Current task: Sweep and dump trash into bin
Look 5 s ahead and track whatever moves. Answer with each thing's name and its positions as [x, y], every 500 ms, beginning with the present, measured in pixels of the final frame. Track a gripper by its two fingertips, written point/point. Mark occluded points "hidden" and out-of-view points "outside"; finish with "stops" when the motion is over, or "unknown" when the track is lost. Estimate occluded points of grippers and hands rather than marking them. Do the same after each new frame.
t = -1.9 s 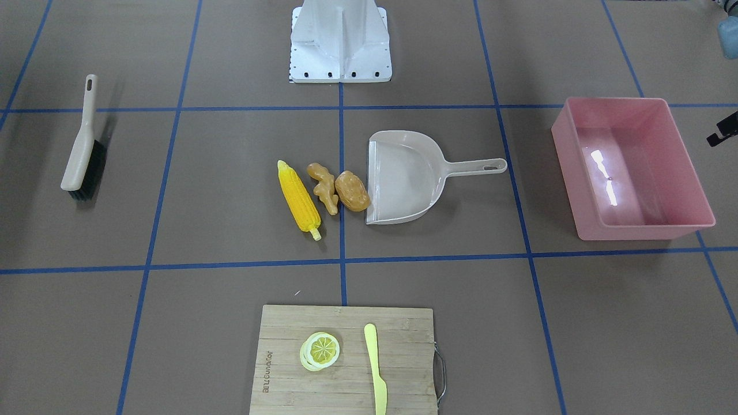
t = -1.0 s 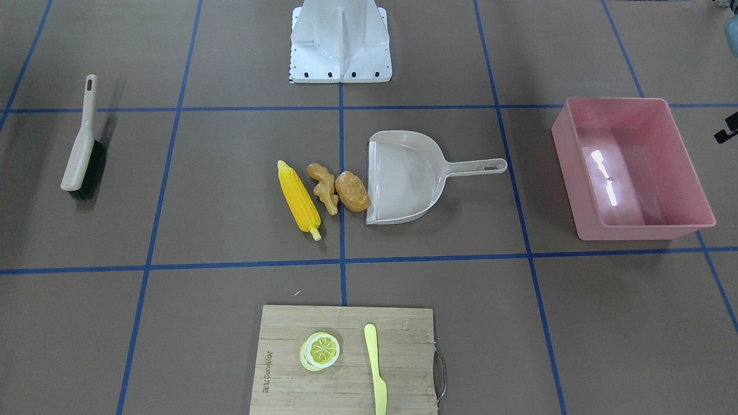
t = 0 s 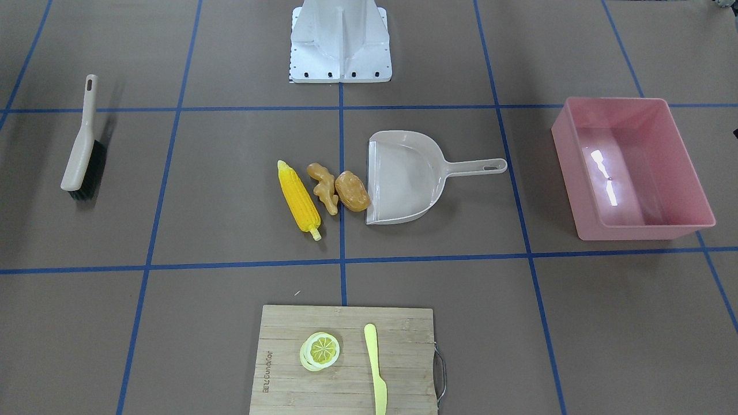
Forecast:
robot's left gripper: outside/[737, 135] outside outside outside outside outside outside outside outside outside [711, 170]/[666, 160]
robot's right gripper: outside outside outside outside outside outside [48, 135]/[13, 137] [79, 116]/[42, 120] [97, 114]/[60, 117] [113, 113]/[76, 116] [116, 112]/[81, 114]

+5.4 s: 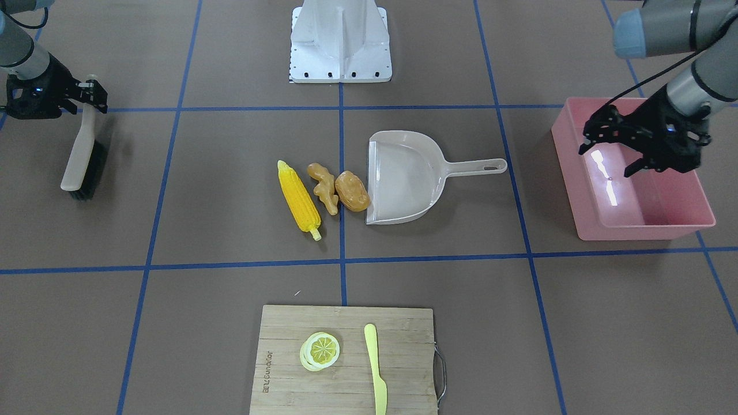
white brush with black bristles: [83, 151] [76, 153] [71, 157] [102, 174] [133, 191] [195, 180] [231, 180] [257, 183] [272, 182] [288, 181] [303, 180]
yellow corn cob: [299, 199] [299, 199] [299, 199] [299, 199] [299, 199] [299, 199] [299, 199] [299, 199] [304, 199] [309, 198] [323, 197]
tan ginger root: [324, 187] [324, 187] [324, 187] [324, 187] [324, 187] [324, 187] [324, 187] [324, 187] [326, 186] [328, 185] [341, 180]
brown potato: [352, 191] [352, 191] [352, 191] [352, 191] [352, 191] [352, 191] [352, 191] [352, 191] [353, 190] [354, 189] [367, 187]
robot's left gripper: [622, 174]/[580, 153] [538, 167]/[507, 135] [509, 171]/[484, 140] [499, 157]/[483, 126] [482, 152]/[474, 124] [496, 152]/[486, 124] [502, 157]/[491, 127] [505, 171]/[492, 141] [493, 185]/[481, 155] [483, 186]/[473, 156] [480, 187]/[471, 157]
robot's right gripper: [112, 115]/[82, 116] [106, 118]/[94, 119] [98, 121]/[88, 122] [117, 129]/[106, 130] [161, 145]/[150, 146] [210, 135]/[199, 137] [244, 133]/[233, 135] [263, 142]/[253, 144] [282, 144]/[272, 145] [294, 141]/[283, 142] [311, 140]/[300, 141]

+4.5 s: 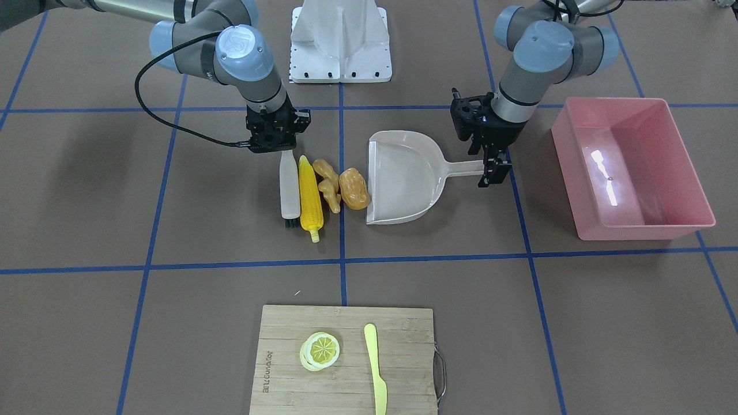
white brush with black bristles: [289, 181] [305, 180] [320, 178] [336, 175] [353, 169] [366, 164] [369, 163] [373, 161] [372, 162] [360, 168] [325, 166]
yellow corn cob: [309, 198] [325, 197] [341, 195] [357, 194] [374, 192] [387, 190] [392, 188] [397, 187] stops
tan ginger root: [329, 184] [343, 180] [357, 175] [374, 171] [395, 168] [410, 166] [413, 165] stops
brown potato: [354, 189] [368, 187] [382, 184] [397, 184] [413, 186] [425, 187] [428, 187] [431, 187] stops
robot's right gripper: [295, 140]/[284, 142] [313, 141]/[302, 142] [330, 139]/[320, 140] [347, 132]/[337, 133] [362, 127]/[353, 129] [377, 123]/[368, 125] [388, 116]/[378, 119] [388, 117]/[378, 120] [381, 121]/[372, 124] [370, 127]/[360, 129] [336, 120]/[326, 122]

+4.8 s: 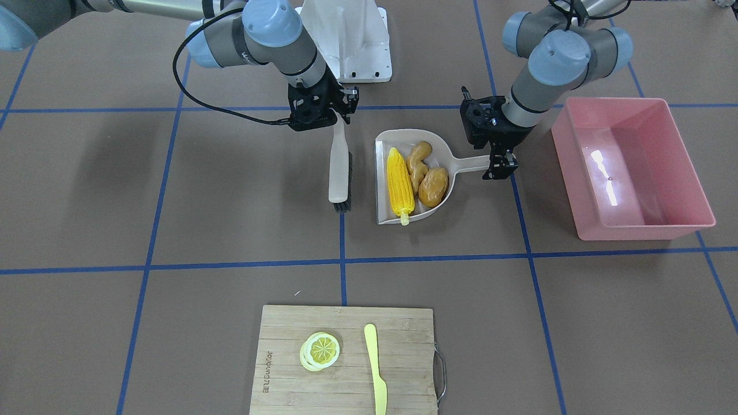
white brush with black bristles: [340, 165] [298, 169] [252, 171] [198, 168] [149, 166] [128, 164] [107, 162] [106, 161] [110, 160] [114, 158] [118, 156]
white dustpan: [421, 174] [422, 178] [423, 181] [426, 184] [428, 187] [426, 187] [424, 187] [420, 188] [415, 188] stops
yellow corn cob: [399, 186] [398, 188] [399, 191] [401, 195] [403, 199] [402, 199] [400, 198] [396, 198] [391, 198] stops
tan ginger root: [419, 164] [418, 170] [418, 175] [421, 178] [423, 181] [421, 181] [419, 181] [415, 181] [410, 181] stops
brown potato: [434, 187] [436, 190] [438, 193] [443, 196] [446, 198] [444, 198] [443, 197] [438, 198] [433, 198] stops
robot's left gripper: [485, 178]/[478, 150] [486, 175]/[481, 156] [487, 172]/[483, 160] [491, 170]/[486, 157] [493, 172]/[488, 159] [493, 173]/[489, 160] [491, 171]/[486, 159] [486, 173]/[481, 160] [480, 178]/[476, 166] [474, 176]/[470, 164] [472, 171]/[467, 159]
robot's right gripper: [351, 124]/[341, 126] [308, 123]/[297, 124] [269, 129]/[257, 130] [204, 122]/[192, 123] [166, 123]/[154, 124] [141, 123]/[130, 124] [127, 125]/[116, 125] [127, 125]/[117, 125] [130, 123]/[119, 124] [136, 120]/[125, 121] [137, 119]/[127, 120]

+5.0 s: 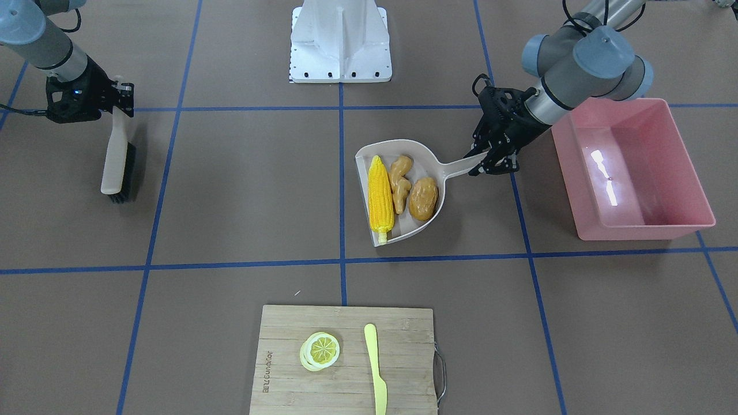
white dustpan: [406, 187] [468, 173] [531, 159] [593, 144] [636, 119] [649, 106] [659, 95] [672, 96] [683, 97] [683, 97] [670, 93]
yellow corn cob: [381, 197] [446, 185] [511, 173] [576, 161] [620, 135] [631, 122] [636, 111] [616, 147] [600, 174] [594, 183] [594, 183]
tan ginger root: [400, 181] [460, 165] [519, 149] [578, 133] [619, 106] [631, 95] [640, 86] [634, 98] [610, 124] [590, 144] [590, 144]
brown potato: [423, 198] [488, 182] [553, 165] [619, 148] [661, 121] [672, 110] [678, 101] [672, 115] [643, 144] [616, 165] [613, 163]
robot's left gripper: [471, 172]/[466, 159] [490, 158]/[483, 145] [568, 138]/[557, 126] [657, 105]/[643, 94] [705, 69]/[690, 59] [713, 53]/[699, 44] [725, 49]/[712, 39] outside/[726, 36] outside outside outside
robot's right gripper: [137, 119]/[127, 120] [137, 119]/[126, 120] [138, 118]/[128, 119] [147, 115]/[119, 118] [143, 119]/[106, 122] [106, 132]/[66, 137] [41, 144]/outside outside outside outside outside

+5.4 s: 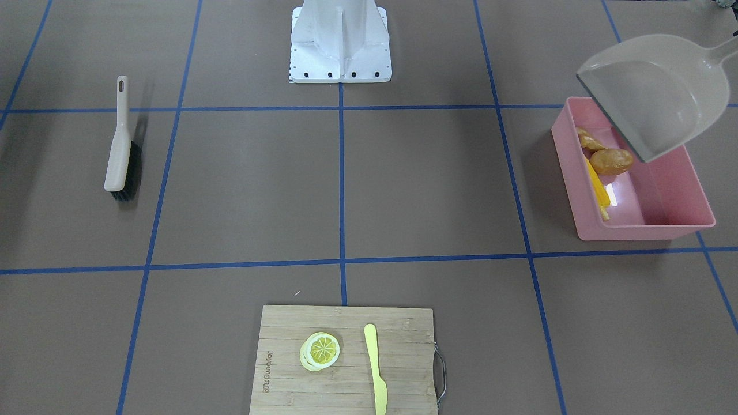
white dustpan: [661, 91] [564, 84] [512, 109] [474, 131] [447, 148] [419, 165] [408, 169] [403, 168] [400, 167] [398, 166] [396, 163]
robot's left gripper: outside/[732, 39] [646, 76]/[643, 62] [577, 116]/[580, 102] [545, 158]/[548, 143] [509, 172]/[511, 157] [479, 175]/[481, 161] [461, 171]/[462, 158] [466, 168]/[466, 154] [462, 169]/[461, 155] [456, 167]/[456, 154] [454, 165]/[454, 153]

